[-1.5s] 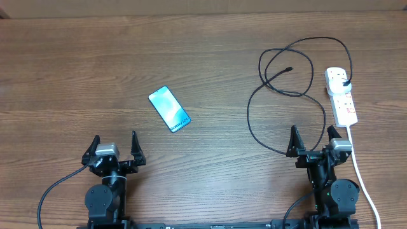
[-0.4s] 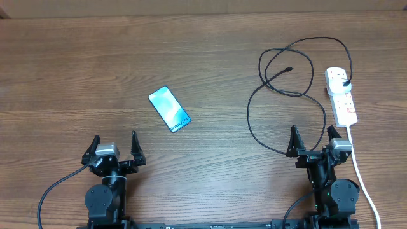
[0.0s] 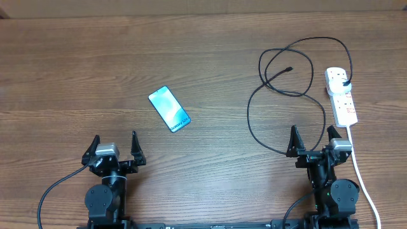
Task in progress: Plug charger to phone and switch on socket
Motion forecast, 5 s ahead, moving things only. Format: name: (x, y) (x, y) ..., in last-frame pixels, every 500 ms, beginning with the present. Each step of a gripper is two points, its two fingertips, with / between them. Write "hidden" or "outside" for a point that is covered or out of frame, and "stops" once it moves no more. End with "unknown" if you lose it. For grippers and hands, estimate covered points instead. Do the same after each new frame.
robot's left gripper: (99, 137)/(133, 133) (95, 133)/(130, 129) (85, 101)/(124, 96) (125, 48)/(161, 46) (148, 90)/(175, 75) (142, 97)/(164, 74) (153, 114)/(174, 96) (162, 111)/(186, 97) (157, 112)/(180, 98) (155, 113)/(178, 98) (155, 116)/(178, 102)

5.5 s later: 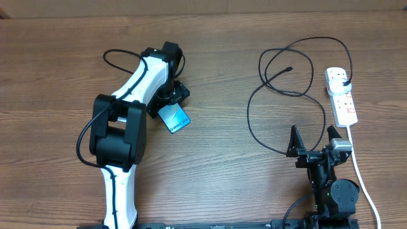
blue-screen smartphone: (169, 110) (170, 109) (173, 108) (174, 107) (174, 107) (174, 107) (174, 107) (175, 106) (175, 107) (187, 106) (222, 95)
robot's left gripper: (157, 117)/(179, 103) (162, 120)/(184, 104) (166, 118)/(185, 107) (164, 115)/(190, 106) (164, 115)/(189, 104) (164, 115)/(188, 103) (164, 115)/(188, 103) (166, 114)/(185, 104) (167, 113)/(185, 104) (180, 112)/(200, 104) (217, 102)/(232, 86)

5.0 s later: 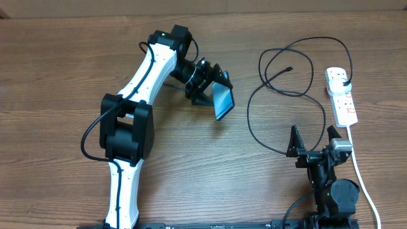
blue-screen smartphone: (222, 95) (231, 87) (232, 84) (232, 84) (232, 84) (232, 84) (232, 85) (257, 88) (319, 92) (283, 99) (241, 108)
robot's left gripper: (217, 102)/(232, 86) (226, 95)/(238, 76) (227, 92)/(239, 73) (227, 91)/(239, 72) (227, 91)/(239, 72) (227, 91)/(239, 72) (227, 90)/(238, 71) (205, 77)/(216, 52) (111, 89)/(144, 67) (155, 117)/(163, 95) (188, 115)/(184, 89)
robot's right gripper: (296, 127)/(329, 127) (284, 130)/(292, 133) (280, 131)/(295, 134) (240, 102)/(267, 102) (217, 94)/(247, 95) (222, 85)/(238, 86) (234, 85)/(234, 85) (264, 81)/(265, 81) (319, 94)/(319, 95) (290, 98)/(290, 98) (248, 107)/(248, 107)

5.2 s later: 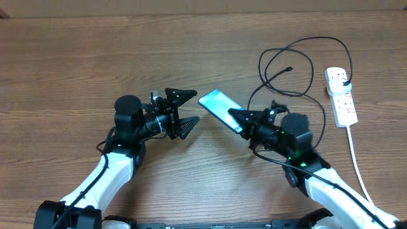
blue-screen smartphone: (225, 111) (217, 119) (211, 119) (207, 118) (195, 112) (202, 89) (211, 83) (211, 87) stops
robot's left gripper: (197, 117)/(194, 92) (205, 117)/(204, 99) (208, 115)/(207, 103) (207, 110)/(207, 109) (197, 107)/(197, 106) (199, 71)/(199, 71) (215, 79)/(215, 79) stops
robot's right gripper: (232, 111)/(232, 111) (223, 115)/(223, 115) (212, 122)/(212, 122) (212, 118)/(212, 120) (214, 113)/(223, 128) (241, 105)/(256, 120) (260, 103)/(278, 123) (273, 83)/(297, 102) (275, 65)/(290, 76) (277, 64)/(288, 74) (280, 71)/(284, 74)

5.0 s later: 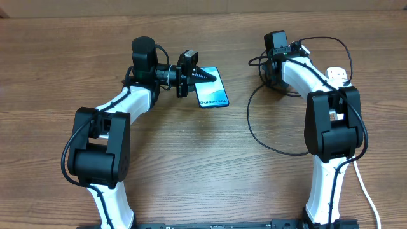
blue-screen smartphone: (211, 87) (211, 88) (210, 88) (209, 87) (207, 85) stops
black charger cable: (296, 87) (298, 92) (300, 97) (299, 101) (293, 103) (286, 106) (283, 107) stops
robot's left gripper: (215, 80)/(215, 80) (215, 80)/(215, 80) (215, 80)/(215, 80) (213, 79)/(213, 78) (213, 77)/(213, 76) (207, 75)/(207, 75) stops
robot's right gripper: (280, 71)/(284, 74) (276, 74)/(276, 74) (283, 75)/(283, 75) (273, 117)/(273, 117) (221, 134)/(221, 134) (222, 126)/(222, 126) (219, 125)/(219, 125) (217, 124)/(217, 124) stops

